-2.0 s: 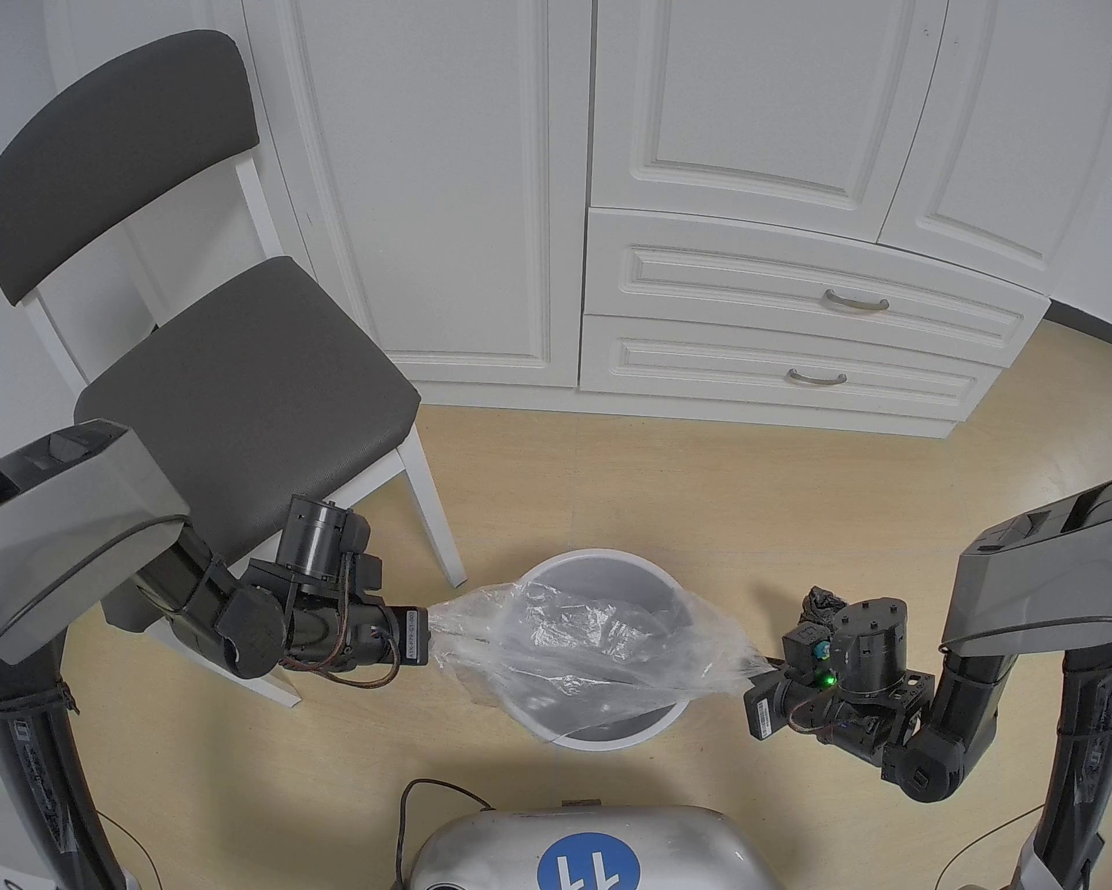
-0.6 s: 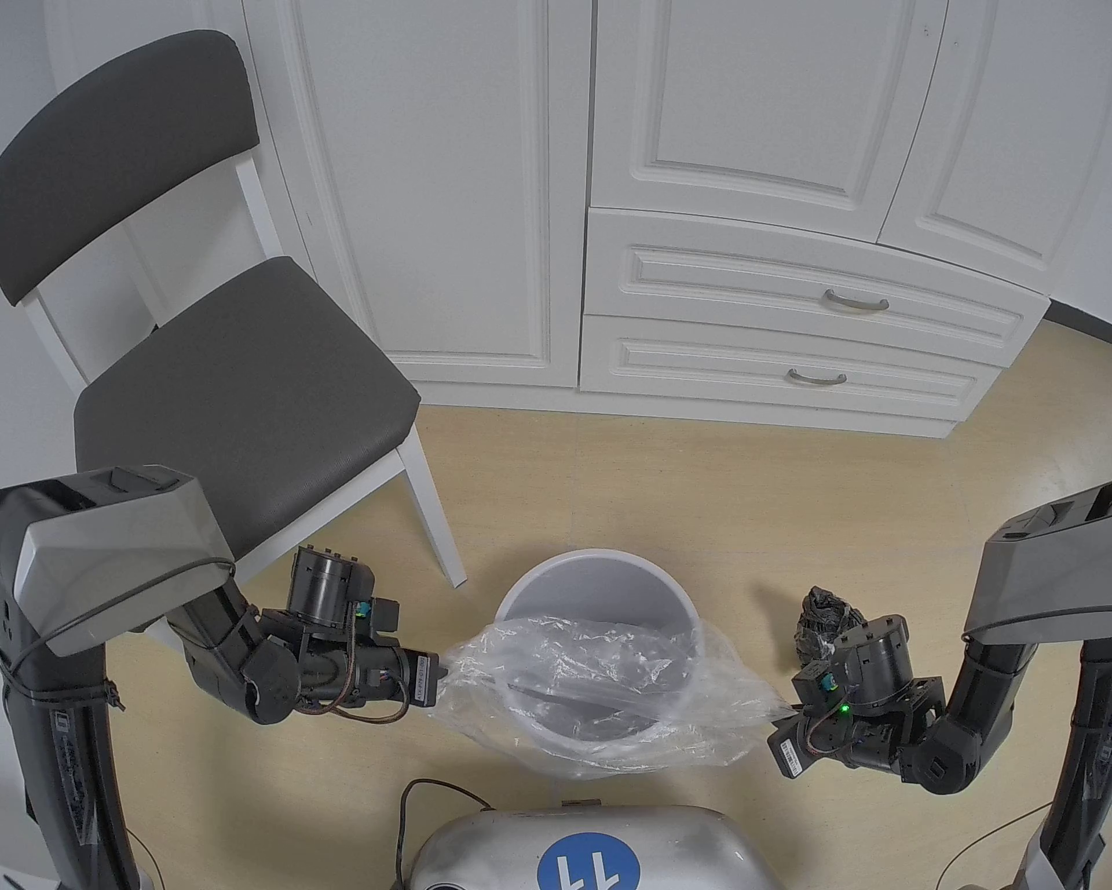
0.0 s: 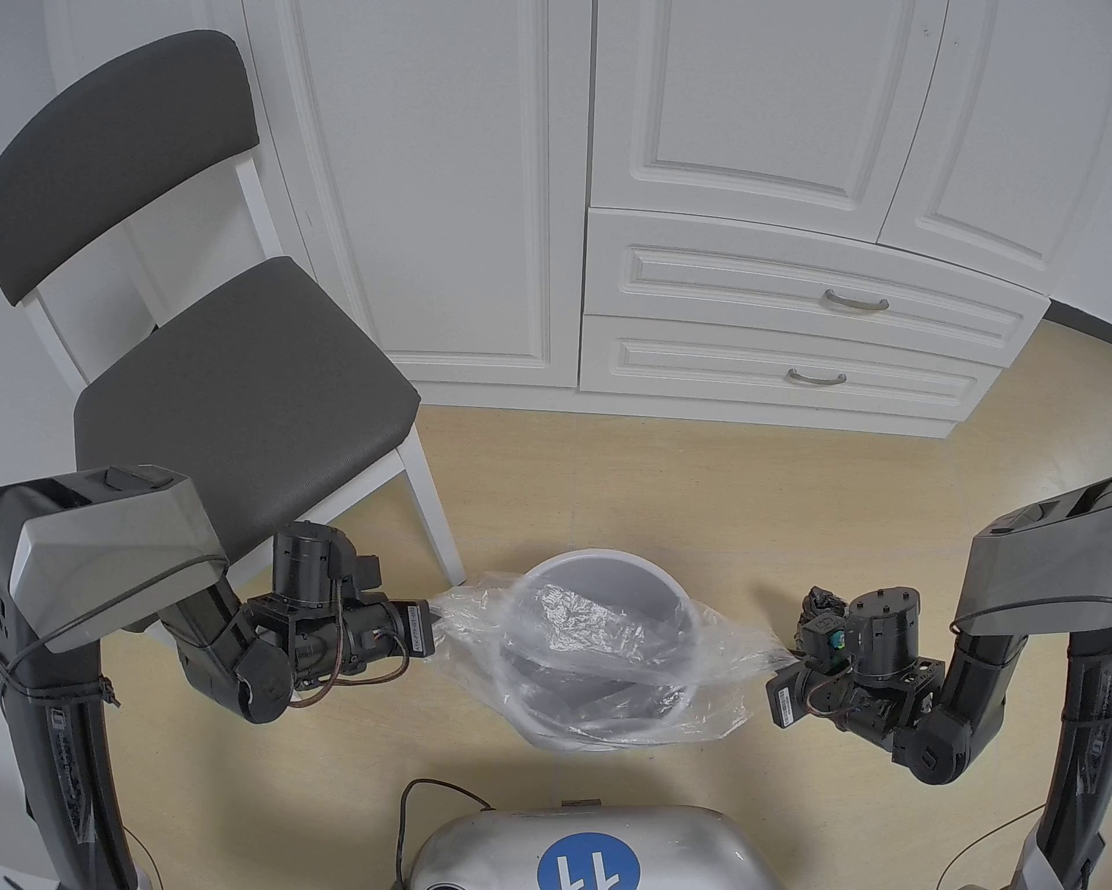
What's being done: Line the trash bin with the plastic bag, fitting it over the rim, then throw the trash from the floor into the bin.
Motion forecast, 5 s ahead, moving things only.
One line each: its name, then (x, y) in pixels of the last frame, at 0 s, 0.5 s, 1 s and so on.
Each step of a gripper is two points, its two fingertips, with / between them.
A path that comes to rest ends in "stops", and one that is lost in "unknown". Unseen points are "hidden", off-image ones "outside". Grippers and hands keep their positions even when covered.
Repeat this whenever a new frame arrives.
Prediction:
clear plastic bag: (598, 657) (595, 676) (595, 688) (598, 682) (605, 679) (616, 682) (620, 685) (616, 685) (609, 682) (601, 680) (599, 680)
robot's left gripper: (437, 611)/(441, 611) (433, 645)/(437, 646) (426, 656)/(430, 658) (424, 642)/(428, 643) (428, 640)/(432, 641) (429, 652)/(432, 653) (427, 658)/(431, 659) (428, 652)/(431, 653) (429, 642)/(433, 643) stops
robot's right gripper: (773, 658)/(777, 655) (775, 700)/(778, 698) (736, 722)/(791, 682) (742, 700)/(791, 640) (762, 672)/(810, 622) (800, 681)/(833, 630) (836, 671)/(855, 622) (770, 644)/(826, 597) (619, 627)/(693, 562) (572, 679)/(621, 590) (587, 712)/(627, 622)

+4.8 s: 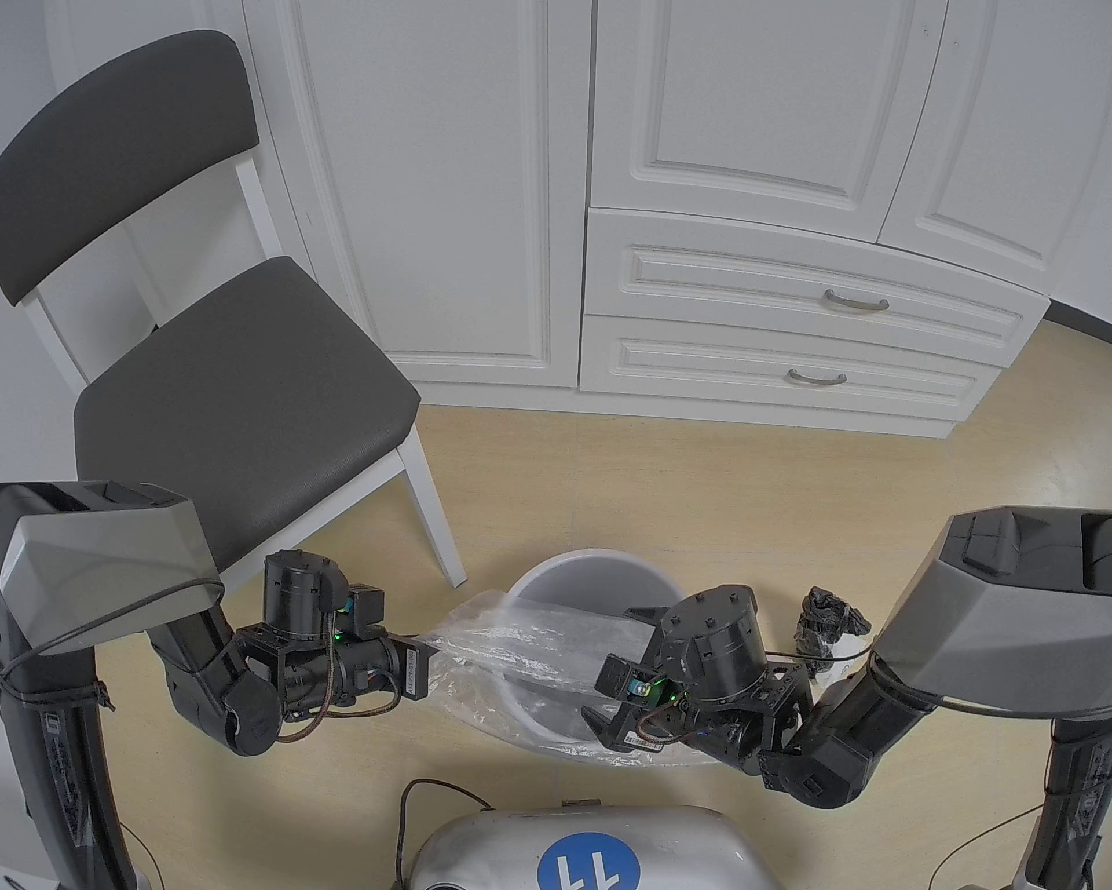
clear plastic bag: (599, 680) (599, 680) (596, 669) (594, 647) (590, 639) (586, 631) (588, 633) (591, 633) stops
robot's left gripper: (435, 641)/(439, 642) (428, 638)/(443, 642) (401, 626)/(473, 646) (400, 622)/(472, 642) (398, 614)/(470, 634) (398, 609)/(470, 629) (396, 608)/(469, 628) (414, 600)/(487, 598) (407, 599)/(483, 590) (409, 605)/(485, 597) (404, 596)/(481, 586)
robot's right gripper: (588, 706)/(629, 616) (593, 696)/(634, 610) (621, 606)/(623, 602) (615, 535)/(618, 532) (602, 475)/(606, 473) (583, 489)/(619, 469) (587, 547)/(665, 492) (647, 576)/(735, 567) (648, 594)/(730, 592) (662, 589)/(739, 591) (694, 548)/(760, 561)

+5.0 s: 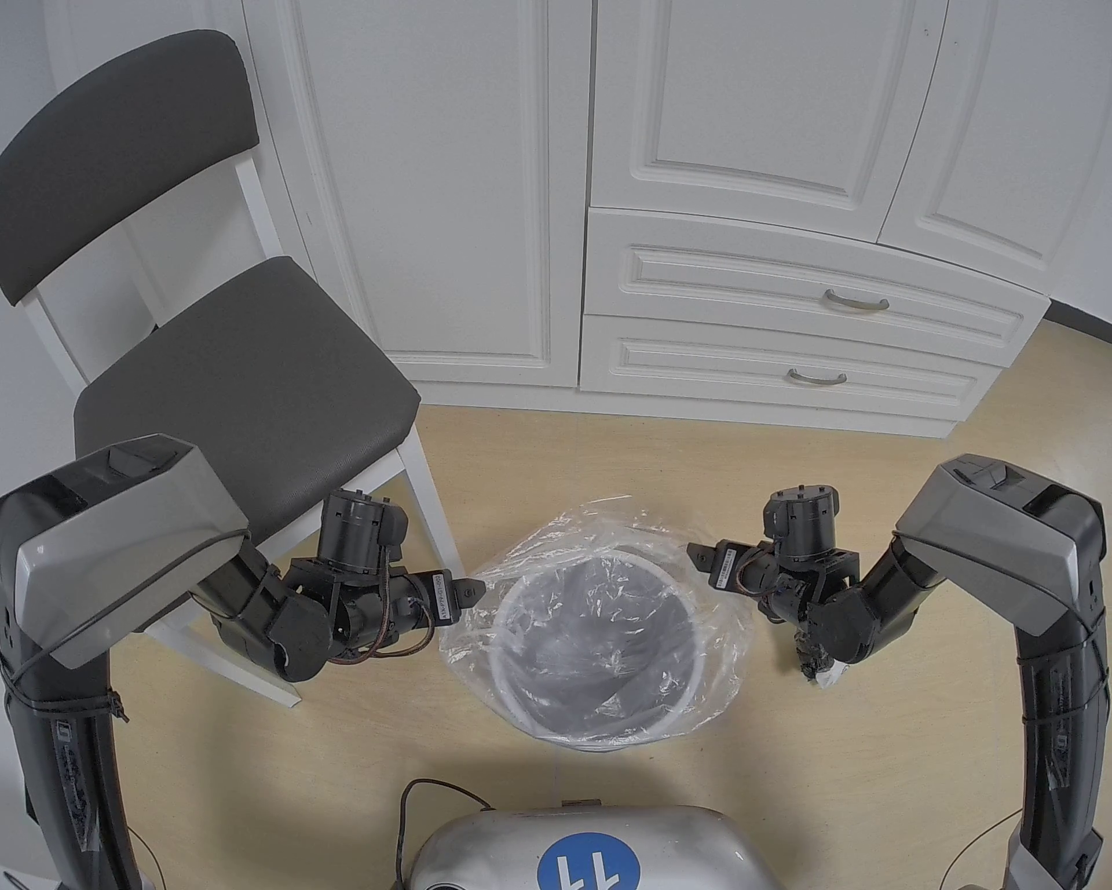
robot's left gripper: (404, 596)/(481, 586) (404, 593)/(481, 583) (413, 582)/(489, 566) (410, 564)/(479, 537) (430, 594)/(507, 582) (430, 596)/(509, 592) (414, 582)/(490, 572) (405, 568)/(476, 550) (403, 597)/(475, 583) (395, 598)/(470, 587) (404, 594)/(488, 592)
robot's right gripper: (694, 548)/(760, 561) (692, 529)/(757, 551) (649, 551)/(733, 556) (662, 532)/(742, 541) (661, 548)/(742, 553) (654, 574)/(732, 577) (671, 551)/(741, 561) (674, 522)/(736, 548) (678, 540)/(737, 565) (683, 545)/(744, 571) (686, 550)/(757, 561)

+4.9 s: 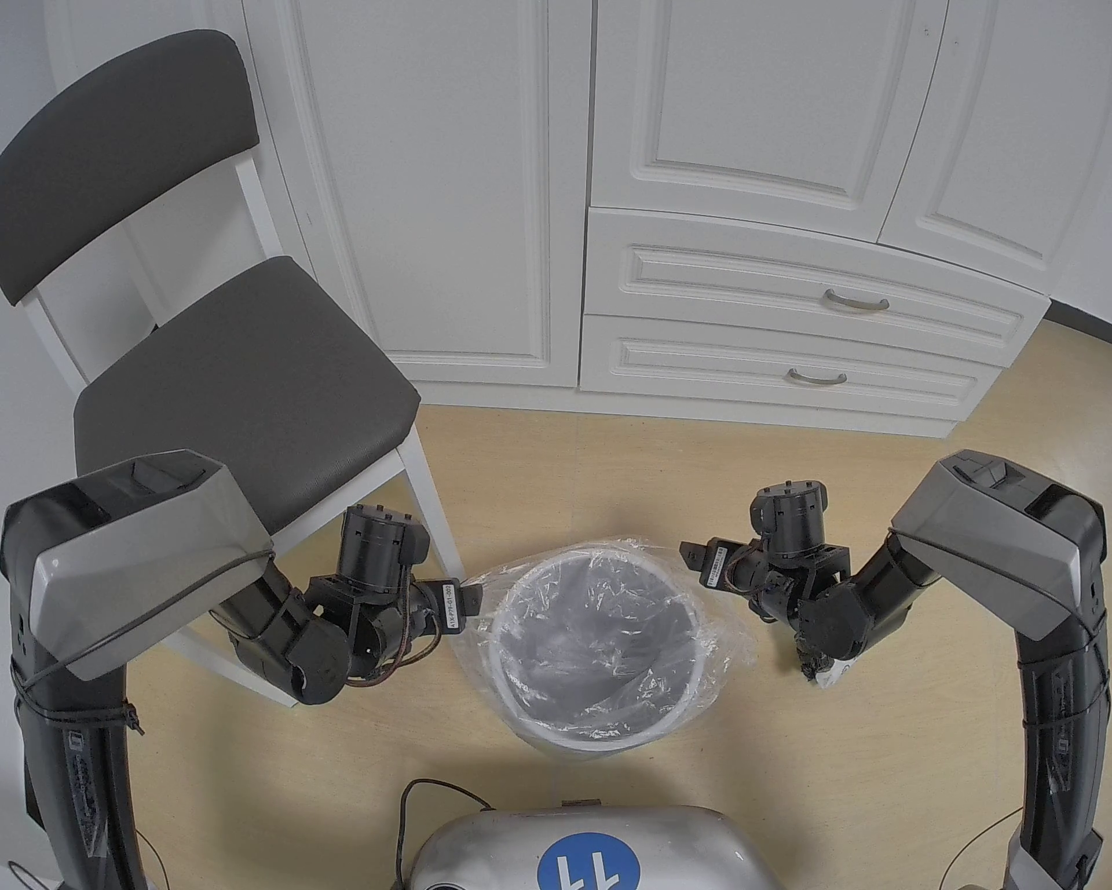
robot's left gripper: (396, 591)/(478, 588) (438, 625)/(526, 633) (424, 668)/(505, 695) (407, 671)/(485, 703) (407, 677)/(484, 709) (411, 688)/(486, 718) (405, 683)/(481, 710) (394, 672)/(471, 700) (383, 666)/(463, 694) (376, 652)/(457, 681) (374, 655)/(455, 686)
robot's right gripper: (686, 547)/(755, 561) (686, 623)/(763, 599) (688, 651)/(765, 615) (688, 663)/(765, 624) (693, 676)/(768, 633) (699, 688)/(773, 641) (701, 687)/(775, 639) (706, 685)/(780, 636) (716, 691)/(790, 638) (727, 702)/(798, 644) (741, 735)/(805, 669)

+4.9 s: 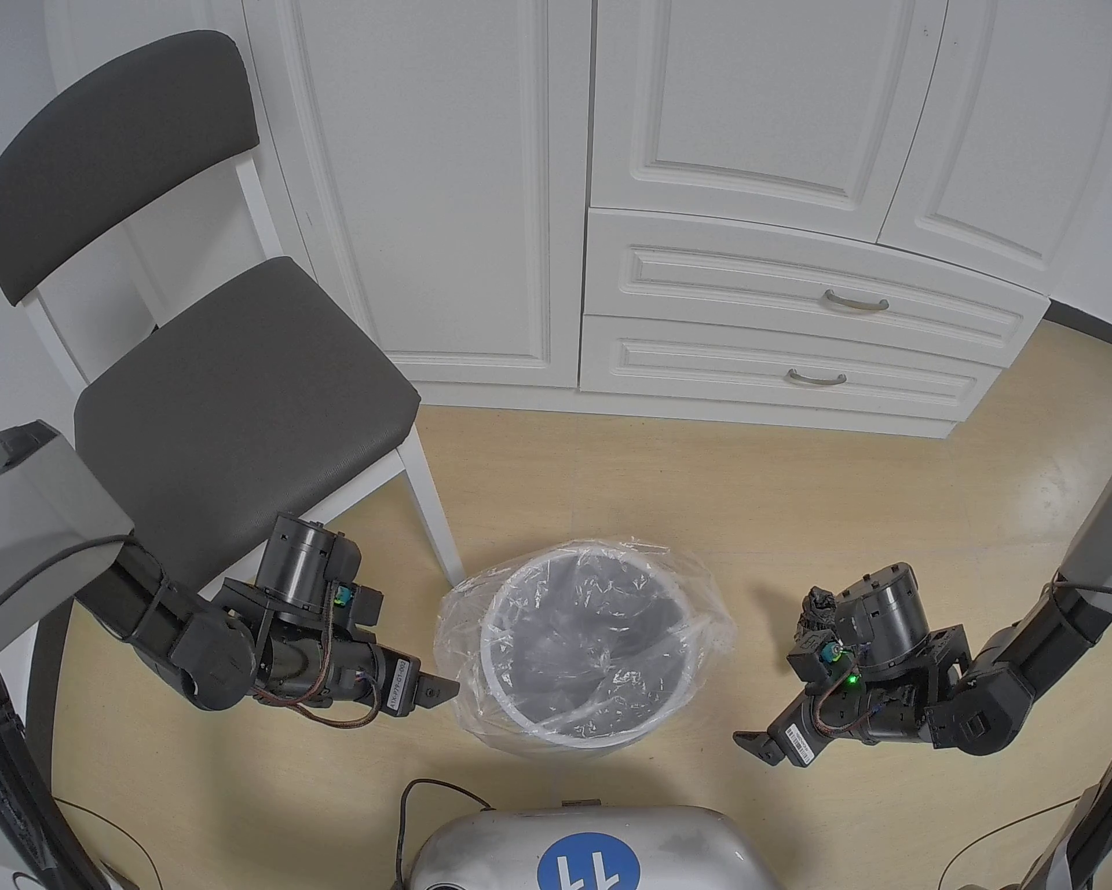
robot's left gripper: (374, 655)/(455, 686) (373, 654)/(454, 684) (373, 651)/(454, 680) (373, 650)/(453, 679) (373, 649)/(453, 679) (372, 649)/(453, 678) (372, 648)/(453, 677) (365, 637)/(447, 666) (340, 605)/(424, 632) (301, 572)/(383, 596) (296, 561)/(378, 583)
robot's right gripper: (740, 734)/(805, 667) (726, 764)/(785, 699) (695, 742)/(761, 695) (666, 674)/(738, 650) (642, 597)/(711, 599) (662, 653)/(734, 641) (692, 662)/(765, 638) (622, 642)/(709, 615) (557, 631)/(660, 599) (540, 688)/(639, 658) (561, 664)/(654, 655)

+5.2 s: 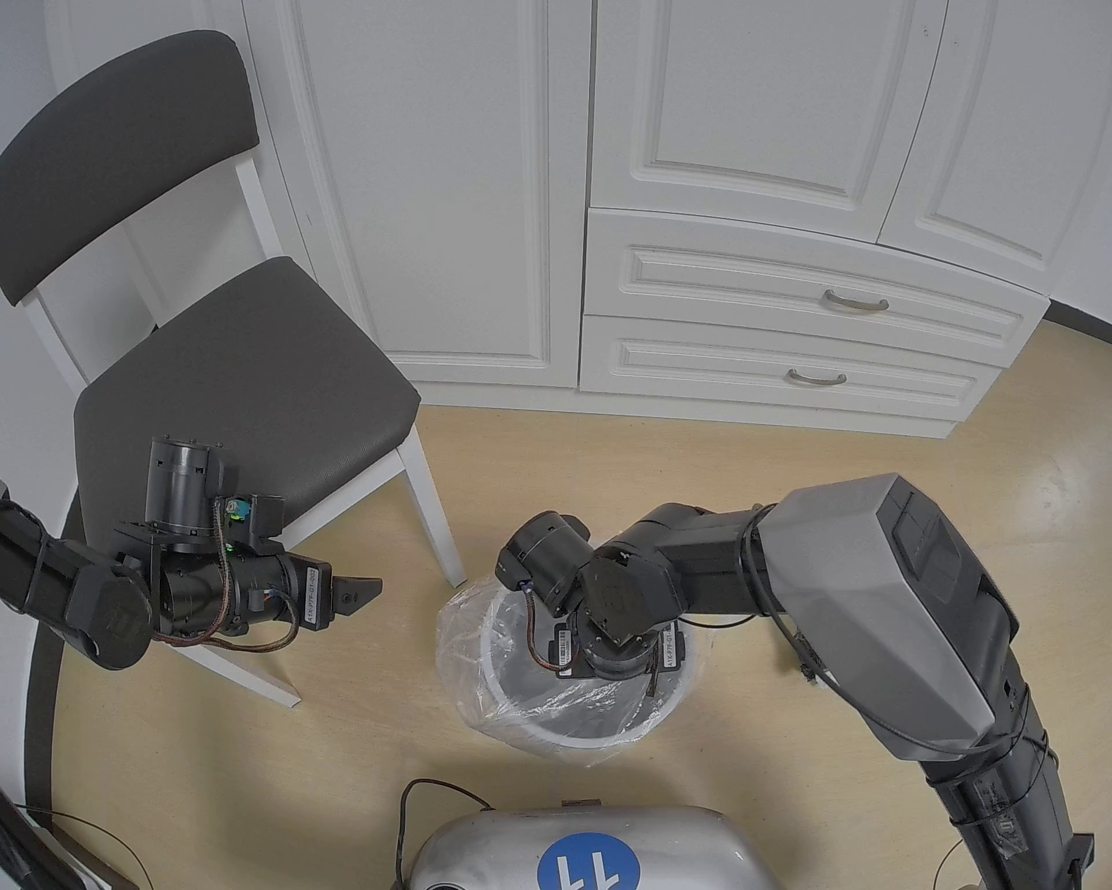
clear plastic bag: (575, 648) (573, 654) (572, 661) (572, 659) (563, 638) (557, 619) (556, 609) (554, 598) stops
gray round trash bin: (587, 647) (587, 647) (587, 647) (587, 647) (579, 627) (572, 606) (570, 594) (568, 582) stops
robot's right gripper: (574, 661)/(660, 656) (649, 697)/(653, 696) (648, 749)/(653, 748) (641, 758)/(646, 757) (639, 725)/(643, 725) (643, 656)/(647, 655) (664, 679)/(668, 679) (642, 680)/(647, 680) (613, 695)/(698, 687) (597, 662)/(692, 646) (535, 571)/(628, 566)

